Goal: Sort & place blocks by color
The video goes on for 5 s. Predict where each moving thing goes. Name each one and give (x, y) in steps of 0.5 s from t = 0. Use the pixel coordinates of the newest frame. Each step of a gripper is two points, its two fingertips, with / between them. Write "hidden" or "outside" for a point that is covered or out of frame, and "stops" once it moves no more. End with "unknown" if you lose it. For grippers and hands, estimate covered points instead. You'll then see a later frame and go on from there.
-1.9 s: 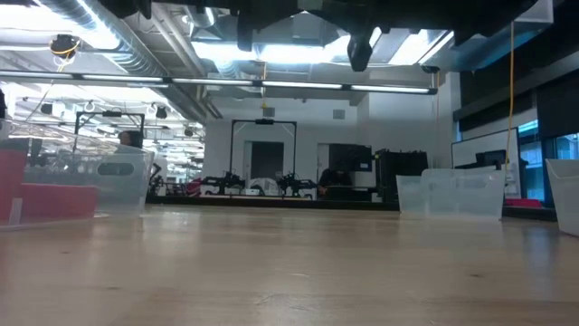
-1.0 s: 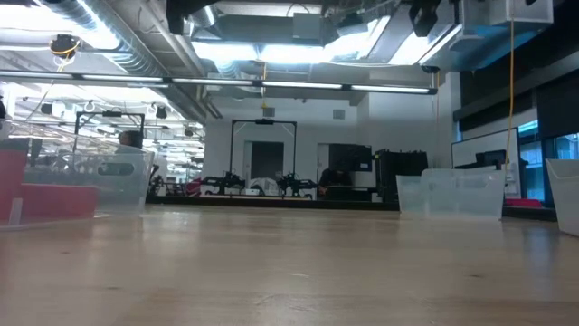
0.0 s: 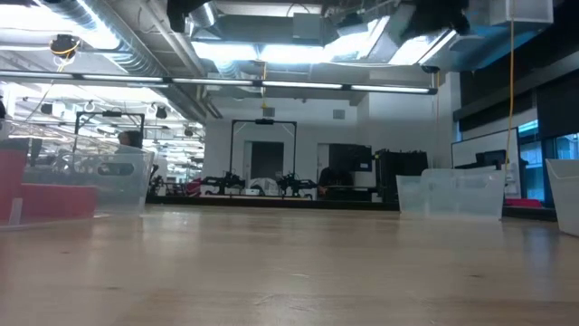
robot's right gripper: (401, 35)/(403, 39) (452, 163)/(458, 163) (449, 191)/(455, 192) (445, 194)/(455, 196) (435, 168)/(448, 173) outside/(404, 16) outside outside outside stops

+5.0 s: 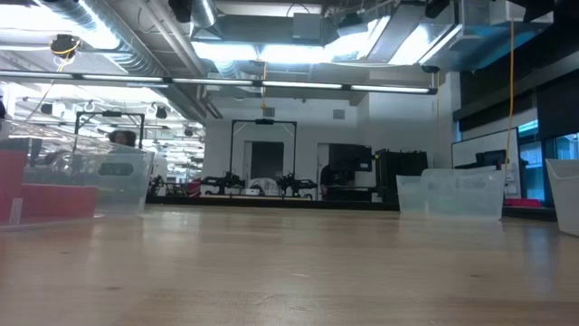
robot's right gripper: outside outside outside outside outside outside outside outside outside outside outside/(361, 1)

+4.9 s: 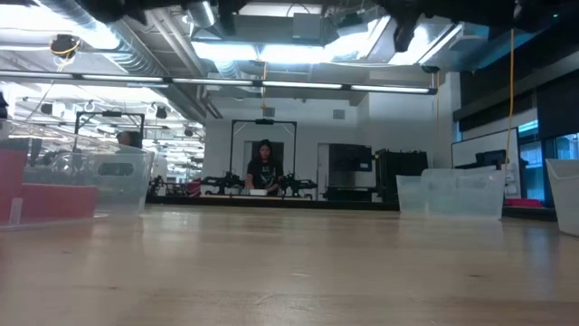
mint green block: hidden hidden hidden (316, 3) (313, 2) (296, 45) (255, 143) (200, 198) (205, 207) stops
robot's left gripper: outside outside outside outside outside outside outside outside (286, 51)/(291, 33) (228, 146)/(215, 143) (206, 198)/(188, 197)
robot's right gripper: outside outside/(335, 7) outside/(319, 2) outside/(317, 9) outside/(317, 11) outside/(318, 6) (337, 2)/(337, 3) (339, 9)/(339, 9) (357, 19)/(357, 19) (361, 23)/(360, 24) (359, 28)/(359, 29)

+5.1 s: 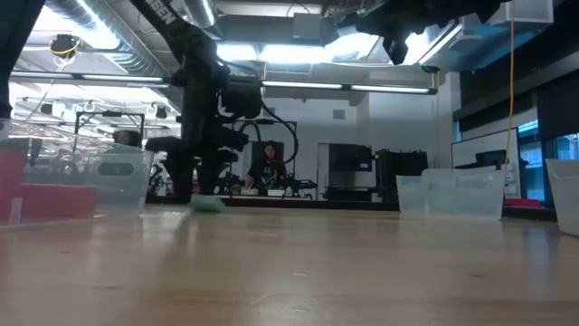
mint green block: (206, 204) (203, 207) (205, 205) (241, 150) (298, 61) (334, 13) (337, 14) (338, 10) (339, 7) stops
robot's left gripper: (204, 201)/(185, 202) (202, 210)/(181, 213) (194, 213)/(180, 214) (232, 165)/(227, 166) (310, 58)/(313, 51) (331, 23)/(336, 13) (340, 6)/outside (342, 3)/outside (343, 3)/outside outside outside
robot's right gripper: (358, 29)/(358, 30) (358, 29)/(358, 30) (358, 29)/(358, 30) (356, 23)/(355, 24) (350, 15)/(347, 36) outside/(334, 16) outside/(334, 13) outside/(331, 11) outside/(330, 1) outside outside

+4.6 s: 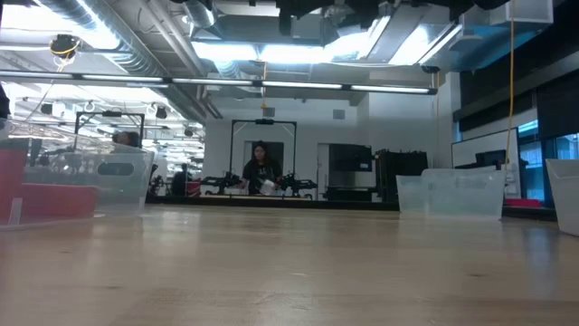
mint green block: (339, 4) (338, 4) (338, 4) (337, 4) (341, 2) hidden (394, 6) (401, 60) (421, 137) (437, 184) (436, 197)
robot's right gripper: outside outside outside outside outside outside outside (375, 30)/(378, 40) (430, 156)/(438, 157) (434, 184)/(446, 187) (431, 199)/(444, 203)

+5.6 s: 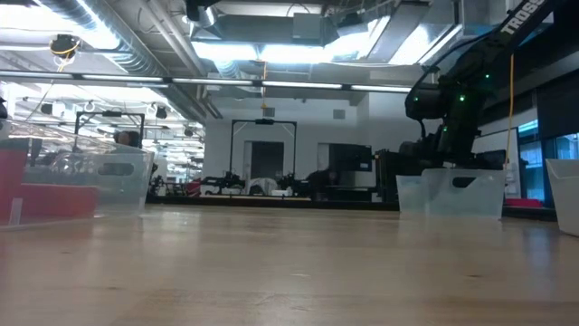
robot's left gripper: outside outside outside outside outside outside outside outside outside (146, 30)/(146, 30) (145, 41)/(145, 41)
robot's right gripper: (431, 199)/(446, 202) (429, 199)/(446, 202) (424, 181)/(440, 185) (403, 96)/(410, 110) outside outside outside outside outside outside outside

